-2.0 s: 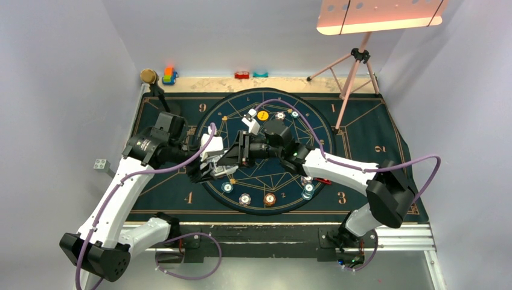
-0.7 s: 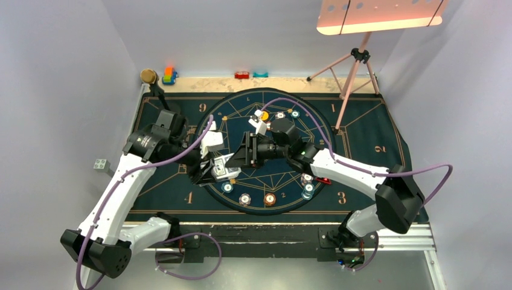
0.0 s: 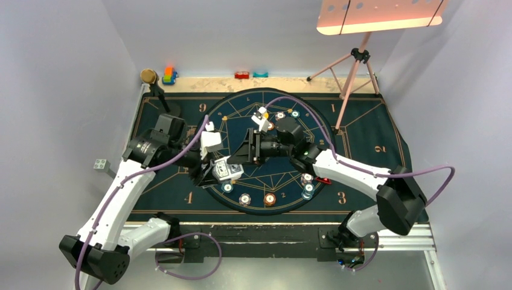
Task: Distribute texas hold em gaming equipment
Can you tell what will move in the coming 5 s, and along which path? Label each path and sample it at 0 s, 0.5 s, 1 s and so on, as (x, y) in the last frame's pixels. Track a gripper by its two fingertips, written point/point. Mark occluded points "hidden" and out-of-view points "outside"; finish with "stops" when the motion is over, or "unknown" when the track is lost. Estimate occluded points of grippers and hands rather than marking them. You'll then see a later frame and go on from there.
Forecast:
right gripper: (226, 161)/(229, 163) (220, 167)/(222, 169) (221, 167)/(223, 169) (221, 166)/(223, 169) (220, 166)/(222, 168) (227, 162)/(229, 164) (234, 163)/(236, 166) (241, 161)/(244, 164) (240, 161)/(242, 164) (231, 163)/(233, 166) (222, 165)/(225, 167)

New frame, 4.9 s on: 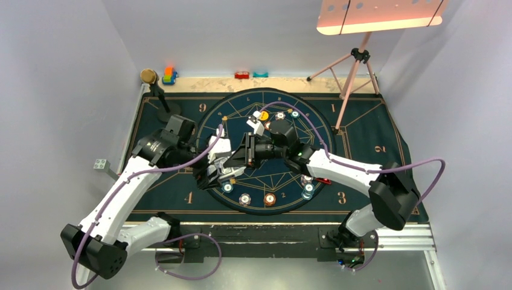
blue-backed playing card: (232, 167) (231, 166) (231, 166) (229, 166) (228, 168) (227, 168) (227, 169) (228, 167) (233, 165) (235, 161) (234, 154)
right gripper: (222, 165)/(225, 167) (222, 162)/(224, 166) (221, 161)/(223, 165) (222, 160)/(225, 164) (228, 159)/(232, 163) (225, 163)/(228, 167) (224, 166)/(227, 170) (231, 168)/(233, 170) (237, 165)/(239, 168) (241, 161)/(243, 163) (239, 153)/(241, 155)

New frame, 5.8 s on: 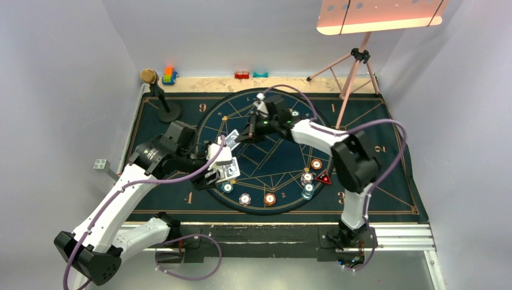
blue-backed playing card: (231, 141) (209, 143) stops
right gripper: (235, 139)/(238, 142) (218, 136)/(223, 140) (219, 135)/(227, 140) (223, 140)/(232, 146) (230, 152)/(236, 158) (227, 163)/(233, 167) (226, 169)/(230, 172) (229, 169)/(231, 171) (231, 168)/(233, 170) stops

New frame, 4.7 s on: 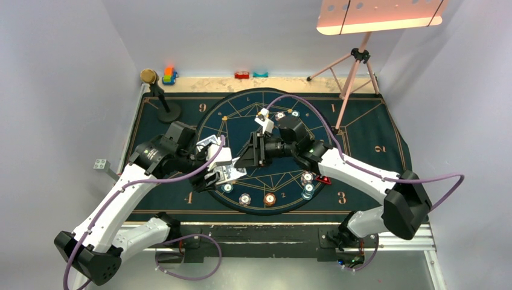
blue-backed playing card: (232, 171) (234, 171) (236, 171) (245, 165) (261, 137) (258, 105) (258, 108) stops
right gripper: (234, 166)/(236, 167) (234, 168)/(237, 170) (235, 170)/(237, 172) (245, 164)/(247, 166) (262, 135)/(264, 138) (260, 103)/(262, 106) (258, 101)/(267, 107) (259, 102)/(269, 111) (240, 142)/(246, 147) (235, 164)/(240, 167) (237, 164)/(242, 167)

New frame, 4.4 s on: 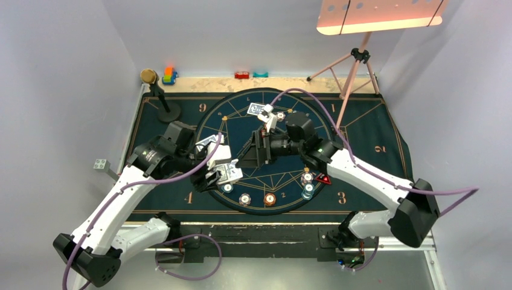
blue-backed playing card: (230, 171) (233, 169) (237, 167) (242, 164) (256, 157) (284, 162) (290, 169) stops
right gripper: (234, 164)/(240, 167) (237, 164)/(241, 167) (239, 164)/(243, 167) (243, 164)/(245, 166) (262, 154)/(264, 157) (287, 158)/(289, 161) (294, 163)/(304, 169) (266, 162)/(274, 167) (237, 160)/(242, 164) (227, 171)/(231, 174) (231, 169)/(234, 172)

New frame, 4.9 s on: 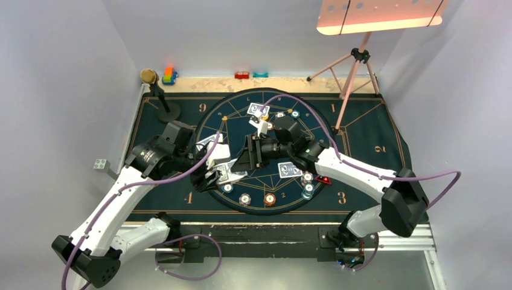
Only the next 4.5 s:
blue-backed playing card: (234, 170) (236, 168) (246, 163) (251, 147) (239, 136) (212, 137) (208, 139) stops
right gripper: (230, 170)/(233, 172) (237, 165)/(239, 167) (249, 157)/(251, 160) (255, 141)/(258, 143) (245, 131)/(247, 133) (218, 131)/(221, 133) (214, 129)/(221, 133) (223, 128)/(232, 133) (231, 146)/(237, 150) (230, 167)/(235, 169)

